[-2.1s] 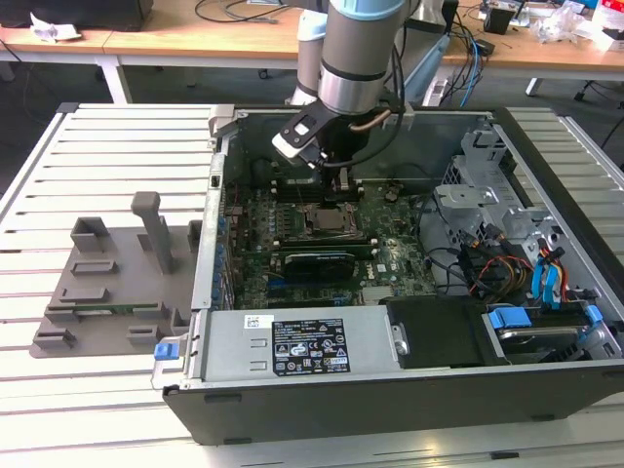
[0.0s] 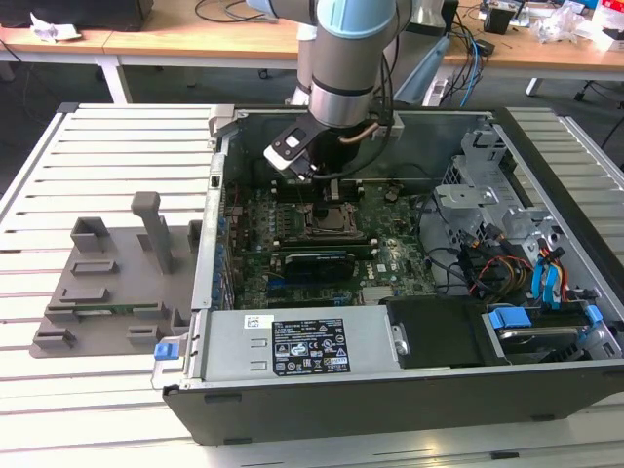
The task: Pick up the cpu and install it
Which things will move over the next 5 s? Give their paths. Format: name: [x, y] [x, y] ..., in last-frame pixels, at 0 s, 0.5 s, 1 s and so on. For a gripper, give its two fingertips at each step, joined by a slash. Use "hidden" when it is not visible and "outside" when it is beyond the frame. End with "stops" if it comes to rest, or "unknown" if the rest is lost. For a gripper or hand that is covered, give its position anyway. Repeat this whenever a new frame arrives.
gripper: [320, 215]/[320, 215] [326, 213]/[326, 213] [328, 208]/[328, 208] [328, 206]/[328, 205] [328, 204]/[328, 203] [328, 202]/[328, 202] [329, 194]/[329, 194] stops

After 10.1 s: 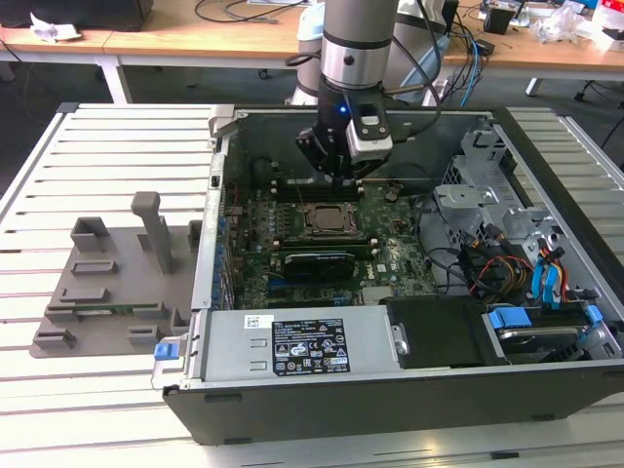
gripper: [336, 195]/[336, 195] [337, 195]/[337, 195] [337, 193]/[337, 193] [337, 192]/[337, 192] [338, 192]/[337, 192] [334, 192]/[334, 192] [321, 193]/[321, 193] [320, 193]/[319, 193] [306, 193]/[306, 193] [301, 193]/[300, 193] [299, 193]/[298, 193]

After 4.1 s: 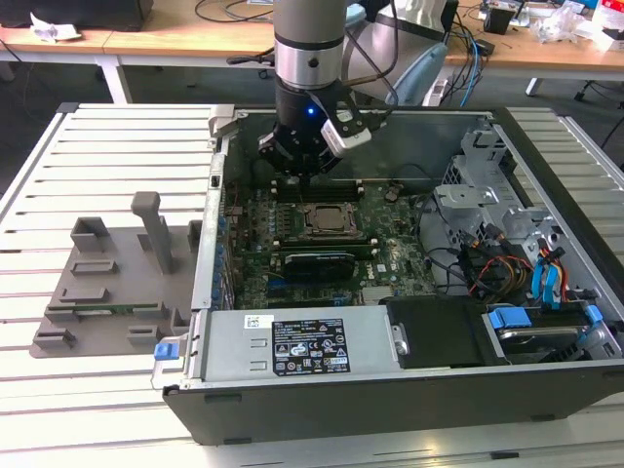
metal CPU socket lever: [298, 192] [298, 192] [298, 192] [298, 192] [298, 192] [298, 192] [298, 192] [299, 192] [303, 191] [310, 192] [316, 193]
gripper: [303, 193]/[303, 193] [300, 193]/[300, 193] [298, 192]/[298, 193] [294, 191]/[293, 191] [287, 188]/[286, 188] [283, 187]/[282, 187] [281, 185]/[281, 185] [283, 182]/[283, 182] [296, 182]/[295, 182] [301, 182]/[300, 182] [310, 182]/[309, 182]

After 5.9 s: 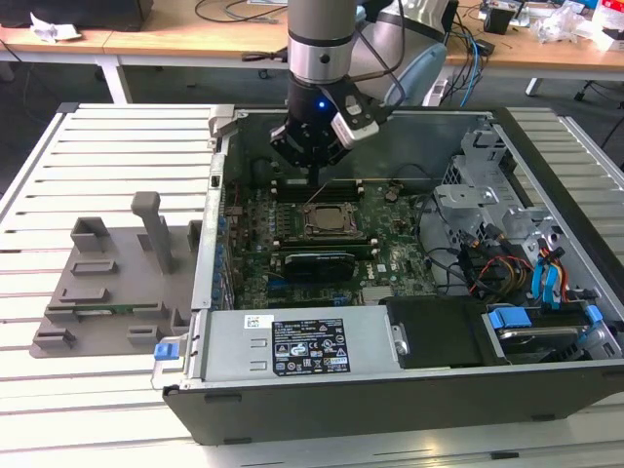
metal CPU socket lever: [316, 193] [316, 193] [317, 194] [319, 195] [321, 197] [323, 198] [325, 200] stops
gripper: [312, 184]/[312, 184] [312, 189]/[311, 189] [311, 192]/[311, 192] [311, 192]/[311, 192] [316, 194]/[316, 194] [322, 198]/[321, 198] [323, 199]/[323, 199] [325, 201]/[324, 201] [328, 201]/[328, 201] [332, 201]/[332, 201] [336, 201]/[336, 201]

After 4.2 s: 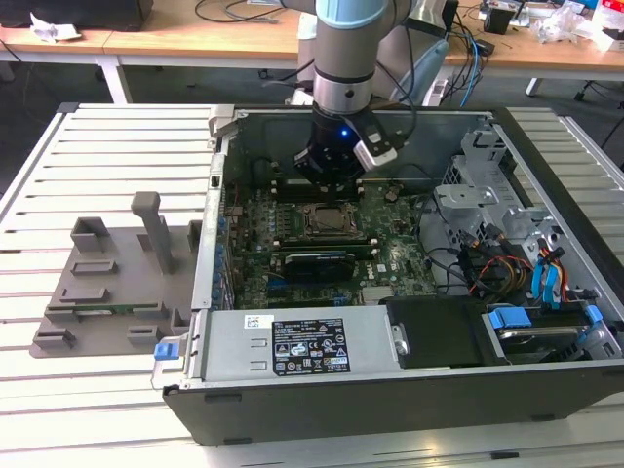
gripper: [330, 201]/[330, 201] [333, 201]/[333, 201] [338, 202]/[337, 202] [339, 203]/[339, 203] [340, 200]/[339, 200] [341, 197]/[340, 197] [341, 201]/[341, 201] [342, 203]/[341, 203] [342, 200]/[342, 200] [343, 195]/[343, 196] [344, 192]/[343, 192]

